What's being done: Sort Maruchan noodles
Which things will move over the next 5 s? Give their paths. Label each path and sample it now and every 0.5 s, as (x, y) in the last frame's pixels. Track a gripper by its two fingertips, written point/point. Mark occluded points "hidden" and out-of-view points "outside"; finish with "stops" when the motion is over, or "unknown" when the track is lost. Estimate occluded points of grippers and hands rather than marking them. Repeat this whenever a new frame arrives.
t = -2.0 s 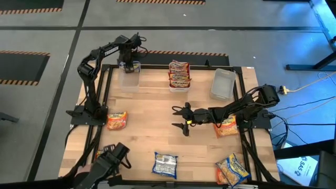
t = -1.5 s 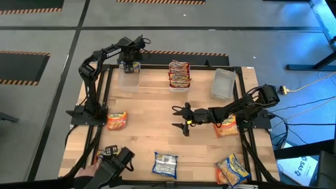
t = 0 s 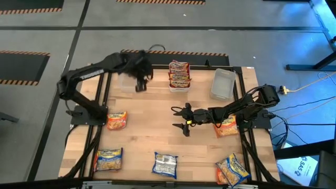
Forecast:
blue Maruchan noodle packet: (165, 165) (165, 165) (165, 165) (165, 165) (165, 159) (163, 148) stops
robot's left gripper: (148, 77)/(148, 83) (157, 112)/(156, 119) (158, 139)/(156, 145) (161, 157)/(159, 163) (163, 154)/(162, 160) (161, 143)/(161, 149) (158, 134)/(158, 140) (158, 133)/(159, 138) (159, 134)/(160, 139) (158, 135)/(159, 141) (154, 133)/(154, 139)
robot's right gripper: (172, 124)/(173, 115) (172, 126)/(173, 117) (172, 147)/(171, 136) (171, 173)/(168, 162) (169, 159)/(168, 149) (166, 153)/(166, 143) (166, 161)/(165, 151) (167, 155)/(165, 146) (167, 152)/(166, 147) (165, 154)/(164, 150) (164, 159)/(164, 157)

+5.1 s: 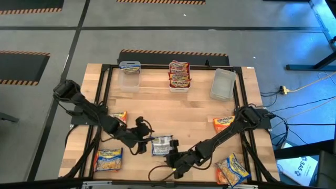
robot's left gripper: (155, 132)/(155, 138) (156, 131)/(157, 137) (156, 131)/(157, 137) (157, 133)/(157, 140) (156, 136)/(156, 143) (157, 139)/(158, 146) (157, 143)/(158, 149) (158, 144)/(159, 150) (159, 144)/(160, 150) (159, 145)/(159, 151) (155, 145)/(155, 152)
robot's right gripper: (164, 161)/(164, 157) (164, 156)/(163, 151) (164, 149)/(164, 149) (165, 153)/(165, 153) (170, 150)/(170, 149) (178, 145)/(179, 140) (175, 146)/(176, 141) (173, 145)/(176, 140) (169, 146)/(173, 141) (164, 148)/(167, 143) (163, 149)/(165, 145)

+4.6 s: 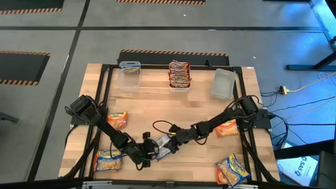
blue Maruchan noodle packet: (163, 147) (163, 143) (164, 140) (164, 139) (160, 141) (159, 141) (159, 141) (159, 141) (156, 136) (154, 132) (158, 135)
robot's left gripper: (159, 145)/(159, 152) (153, 144)/(153, 151) (150, 143)/(150, 150) (152, 140)/(153, 146) (156, 137)/(156, 145) (157, 136)/(158, 144) (158, 139)/(158, 143) (155, 140)/(155, 143) (153, 134)/(152, 135) (153, 132)/(152, 133) (156, 136)/(156, 136)
robot's right gripper: (164, 147)/(167, 143) (164, 148)/(165, 144) (169, 138)/(168, 134) (170, 140)/(170, 137) (165, 143)/(165, 139) (163, 142)/(163, 138) (161, 144)/(161, 140) (172, 151)/(172, 142) (178, 150)/(179, 142) (175, 148)/(177, 140) (170, 134)/(171, 127)

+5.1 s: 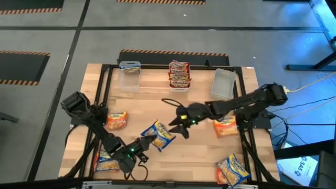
blue Maruchan noodle packet: (159, 135) (159, 136) (161, 137) (161, 136) (163, 136) (166, 133) (172, 126) (175, 125) (177, 128) (175, 128) (172, 124)
robot's left gripper: (157, 136)/(156, 136) (159, 137)/(158, 137) (159, 137)/(158, 137) (160, 135)/(159, 135) (159, 138)/(158, 138) (155, 138)/(154, 139) (162, 136)/(163, 141) (170, 132)/(171, 138) (171, 123)/(171, 131) (172, 125)/(172, 133) (165, 119)/(165, 127)
robot's right gripper: (169, 132)/(170, 127) (166, 134)/(167, 129) (165, 135)/(164, 131) (163, 137)/(163, 133) (164, 136)/(163, 134) (174, 135)/(173, 133) (175, 125)/(175, 123) (179, 123)/(179, 120) (180, 131)/(180, 128) (179, 131)/(179, 128) (177, 128)/(177, 125)

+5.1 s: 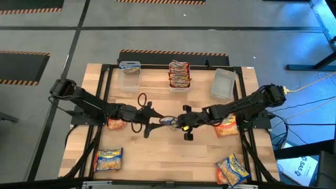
blue Maruchan noodle packet: (171, 123) (167, 124) (165, 125) (165, 125) (165, 128) (165, 128) (163, 121) (162, 119) (163, 119) (163, 119) (158, 121)
robot's left gripper: (165, 118)/(165, 126) (169, 120)/(168, 127) (168, 120)/(168, 127) (168, 123)/(167, 128) (167, 125)/(166, 130) (160, 123)/(160, 128) (160, 118)/(160, 123) (160, 114)/(160, 119) (160, 116)/(160, 121) (152, 112)/(152, 119) (158, 115)/(157, 123)
robot's right gripper: (176, 127)/(176, 123) (169, 128)/(169, 125) (166, 129)/(166, 126) (166, 130)/(166, 126) (177, 131)/(176, 124) (178, 129)/(177, 121) (174, 122)/(174, 114) (166, 125)/(166, 117) (165, 123)/(165, 120) (168, 123)/(168, 120) (162, 124)/(162, 120)

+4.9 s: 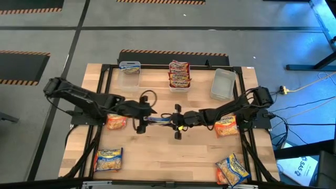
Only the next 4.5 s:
blue Maruchan noodle packet: (158, 121) (158, 121) (156, 121) (140, 95) (130, 75) (131, 72) stops
robot's left gripper: (157, 114)/(157, 122) (159, 117)/(158, 125) (157, 119)/(157, 123) (136, 90)/(137, 93) (132, 75)/(132, 78) (133, 72)/(134, 75) (135, 71)/(135, 74) (135, 70)/(135, 73) (133, 69)/(135, 73) (130, 66)/(132, 71)
robot's right gripper: (163, 124)/(163, 121) (161, 125)/(161, 121) (162, 126)/(162, 119) (171, 133)/(171, 125) stops

